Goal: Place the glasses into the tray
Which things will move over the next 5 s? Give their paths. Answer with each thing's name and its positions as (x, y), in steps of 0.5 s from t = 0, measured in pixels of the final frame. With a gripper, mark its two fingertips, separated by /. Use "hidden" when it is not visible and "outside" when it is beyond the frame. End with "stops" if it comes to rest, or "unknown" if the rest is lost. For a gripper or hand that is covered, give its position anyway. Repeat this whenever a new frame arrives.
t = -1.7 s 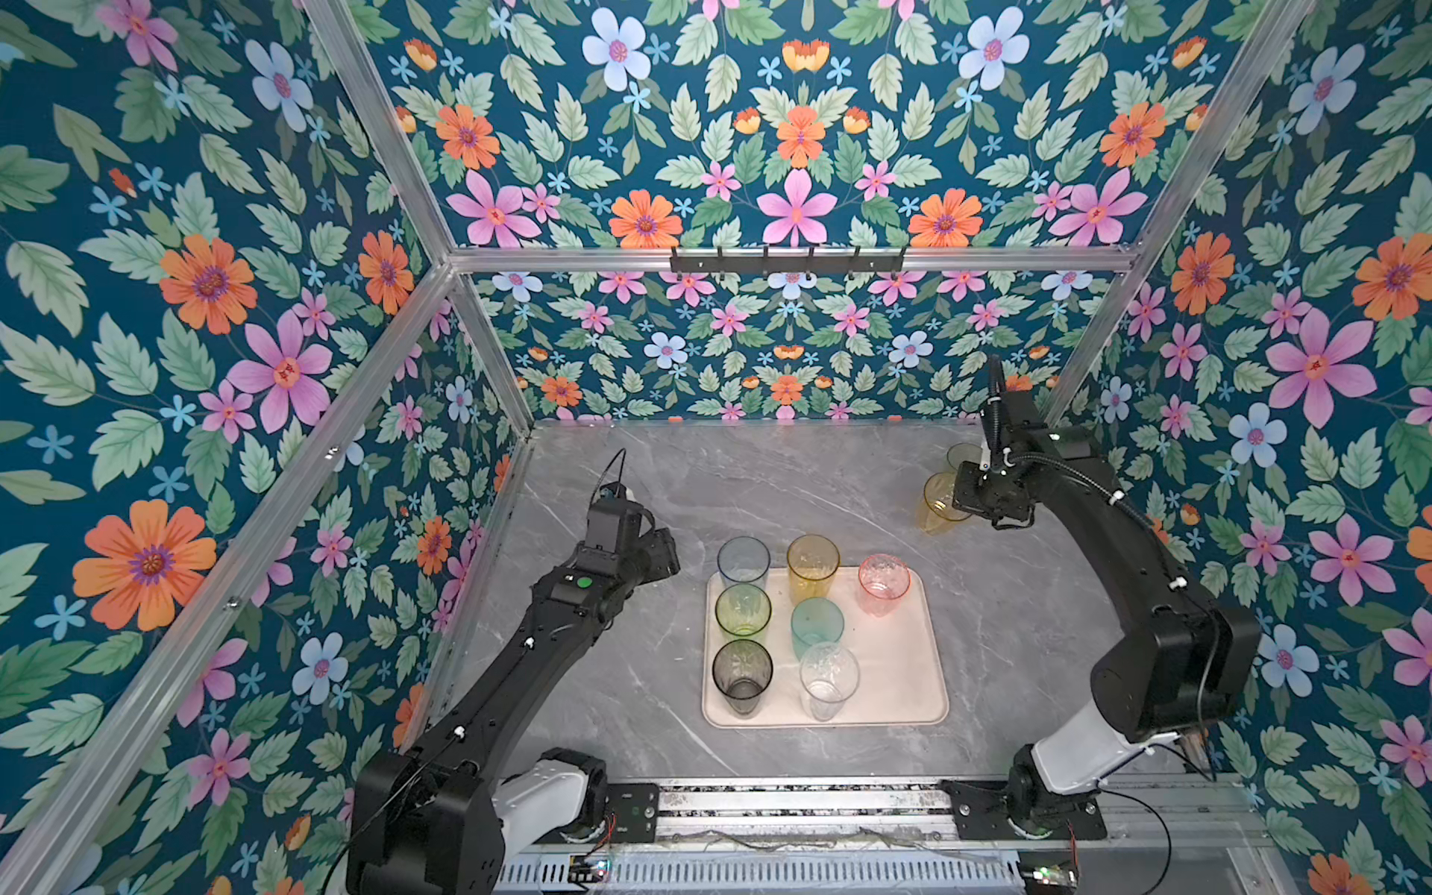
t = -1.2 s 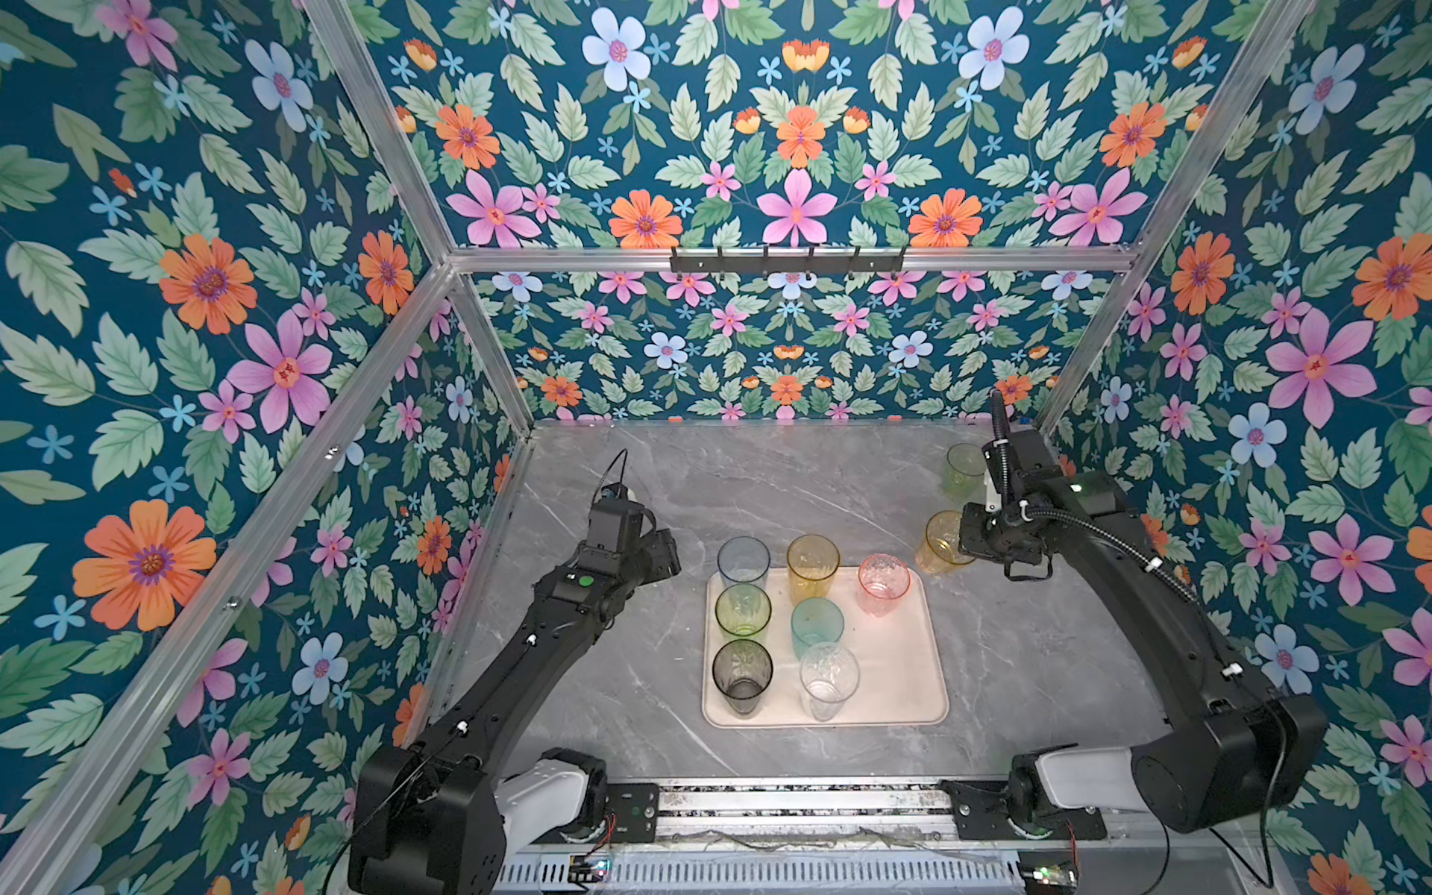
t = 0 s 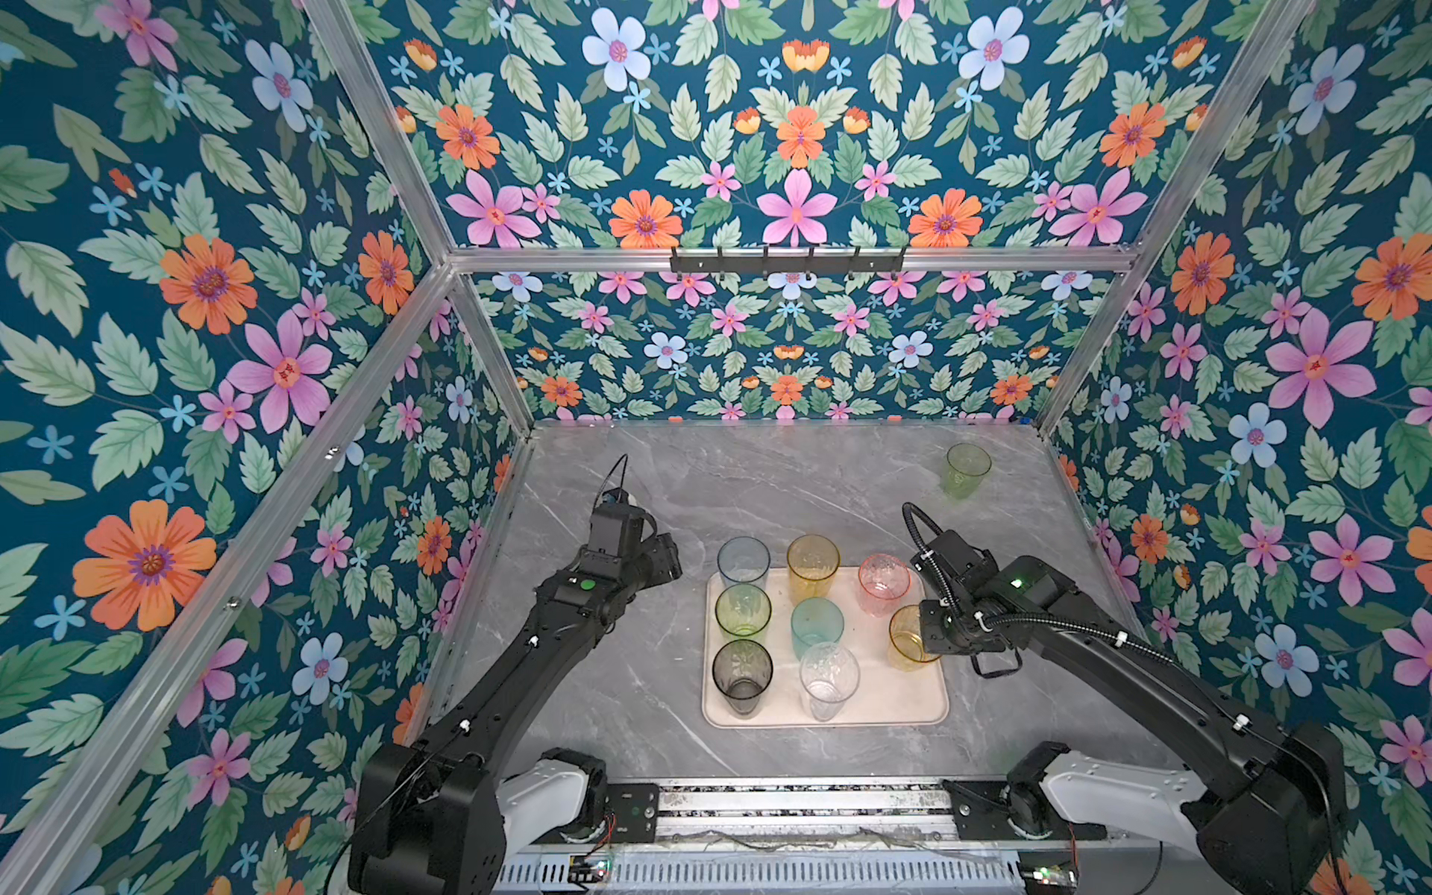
right gripper: (924, 631)/(935, 638) (917, 632)/(928, 638) (909, 632)/(920, 639) (902, 633)/(913, 640) (897, 631)/(908, 638) (896, 626)/(910, 636) (899, 603)/(917, 622) (923, 552)/(934, 575) (961, 486)/(958, 513) (981, 456)/(976, 484) (990, 450)/(984, 475)

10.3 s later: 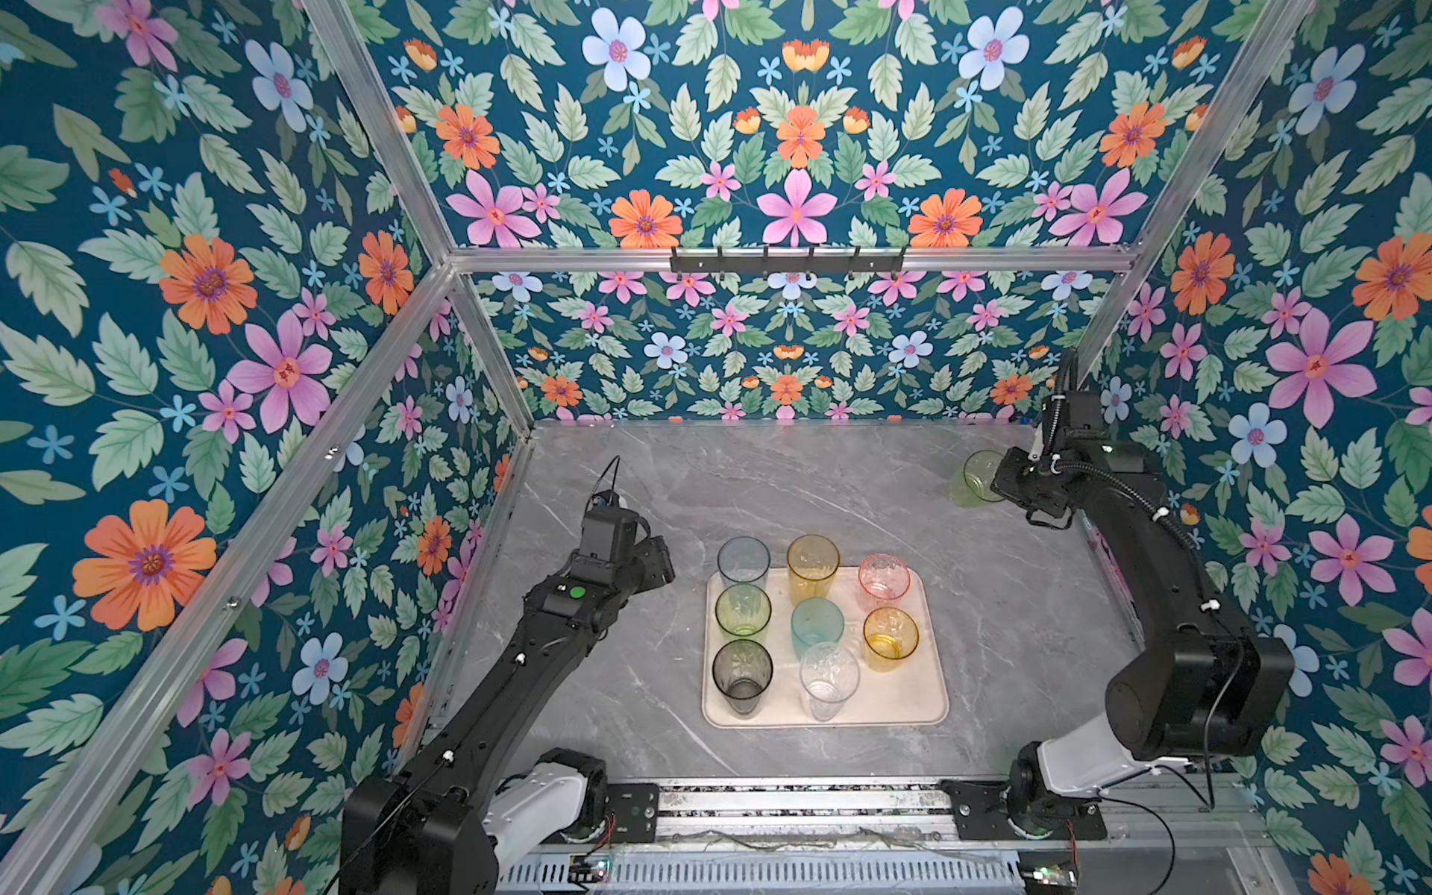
light green glass: (980, 479) (975, 521) (971, 582) (965, 633) (956, 654) (943, 679) (927, 686) (914, 687) (905, 686) stops
right gripper: (993, 472)/(1000, 483) (991, 519)/(1000, 528) (986, 582)/(995, 590) (979, 631)/(989, 640) (967, 650)/(978, 659) (954, 672)/(965, 681) (939, 680)/(950, 689) (923, 680)/(934, 689) (914, 678)/(926, 687) (911, 678)/(924, 687) (909, 667)/(928, 683)

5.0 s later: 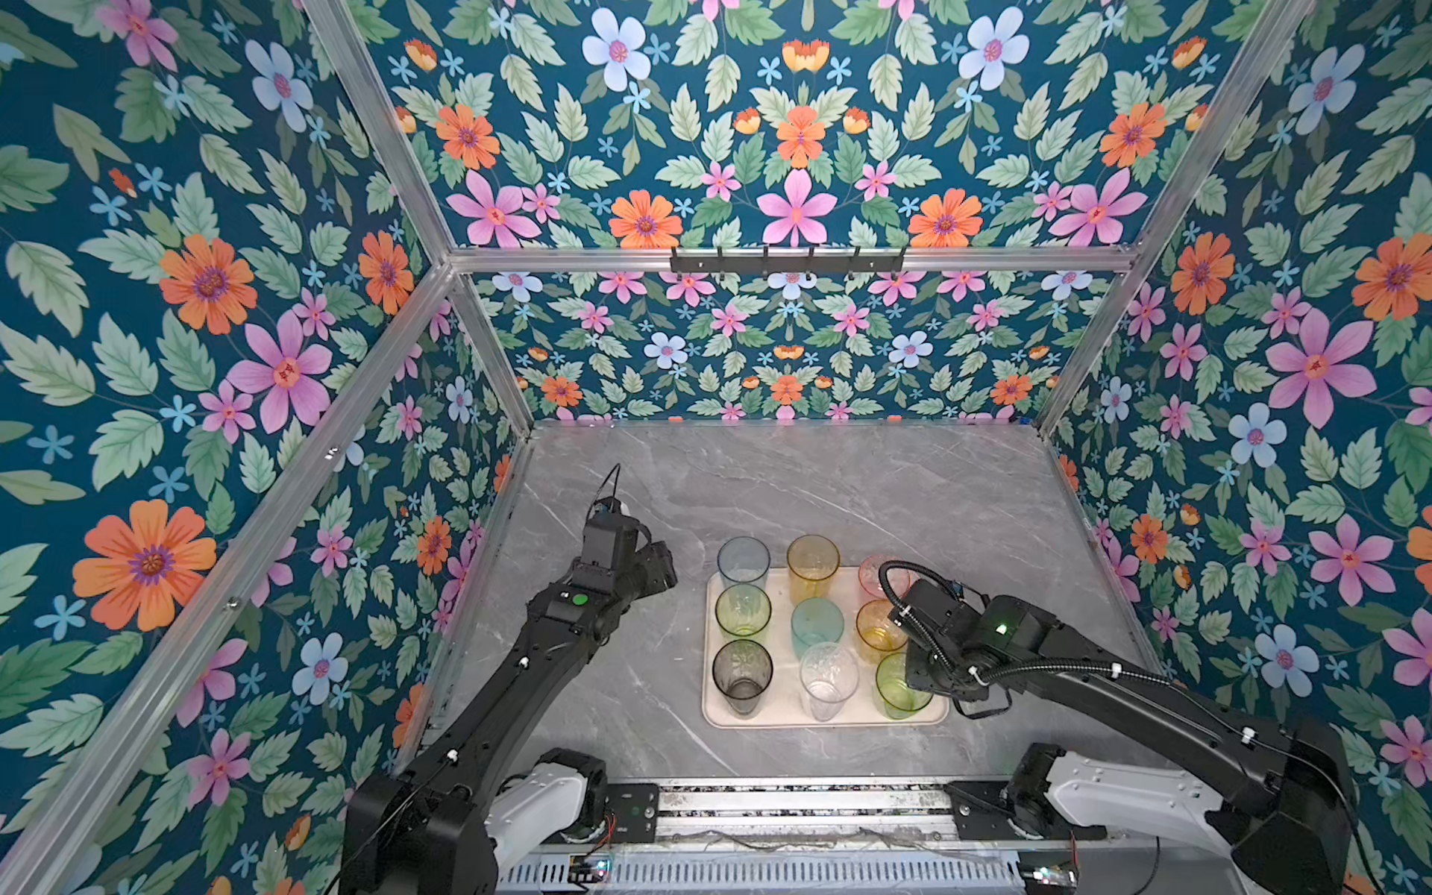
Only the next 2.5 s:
left gripper: (606, 544)/(667, 555) (575, 530)/(647, 519) (530, 528)/(611, 501) (528, 550)/(605, 524) (529, 568)/(602, 543) (544, 568)/(613, 548)
right gripper: (908, 667)/(929, 682) (938, 577)/(944, 615) (991, 517)/(996, 562) (985, 529)/(1024, 555) (977, 541)/(1044, 553) (962, 550)/(1031, 564)

